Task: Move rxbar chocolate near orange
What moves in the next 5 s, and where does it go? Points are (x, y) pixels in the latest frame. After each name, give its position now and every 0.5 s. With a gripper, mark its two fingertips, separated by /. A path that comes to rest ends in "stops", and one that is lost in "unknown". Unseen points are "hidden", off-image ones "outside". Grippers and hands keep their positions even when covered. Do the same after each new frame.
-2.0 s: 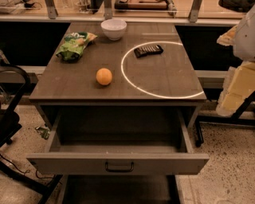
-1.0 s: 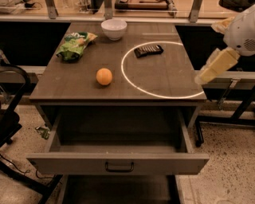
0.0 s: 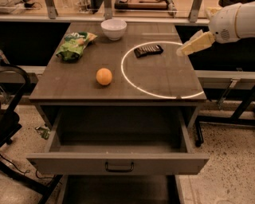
black rxbar chocolate bar: (148, 51) (148, 51) (148, 51) (148, 51) (148, 51) (148, 51) (148, 51) (146, 52) (143, 54) (143, 54) (144, 51)
robot gripper with yellow fingers: (178, 53)/(207, 10) (168, 52)/(193, 16) (158, 52)/(178, 21) (149, 54)/(166, 27) (146, 58)/(161, 34) (143, 62)/(157, 39) (143, 62)/(155, 41) (142, 60)/(152, 43) (142, 58)/(148, 46) (142, 56)/(146, 49) (143, 53)/(147, 46)

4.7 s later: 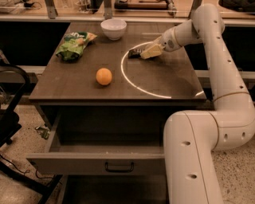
black rxbar chocolate bar: (143, 54) (144, 50) (151, 39) (170, 30) (177, 41) (177, 56) (180, 52) (184, 47) (189, 40) (191, 26) (190, 19)
robot gripper with yellow fingers: (142, 56)/(146, 49) (144, 52)/(148, 45) (151, 41)/(154, 34) (170, 32)/(173, 26) (177, 43)/(179, 37) (177, 57)/(179, 52) (178, 54)/(181, 49) (182, 49)/(184, 43) (186, 41)/(188, 36) (187, 28)/(190, 23) (186, 22)/(188, 16)

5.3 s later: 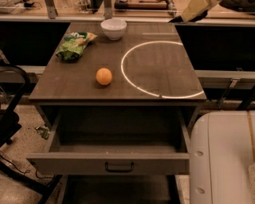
black rxbar chocolate bar: (189, 17) (192, 12) (196, 7) (195, 2) (187, 0) (199, 23) (194, 48) (178, 60) (167, 68) (157, 75) (150, 77)
robot gripper with yellow fingers: (184, 20)/(187, 14) (187, 16)/(189, 10) (192, 10)/(194, 5) (196, 6)/(198, 1) outside (190, 29)/(194, 23) (186, 55)/(190, 48) (171, 66)/(175, 59) (161, 72)/(165, 66) (152, 78)/(156, 72) (146, 80)/(150, 74)

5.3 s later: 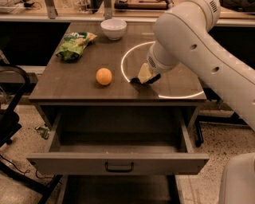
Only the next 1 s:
robot gripper with yellow fingers: (141, 82)/(146, 76) (142, 81)/(148, 76) (144, 81)/(154, 75)

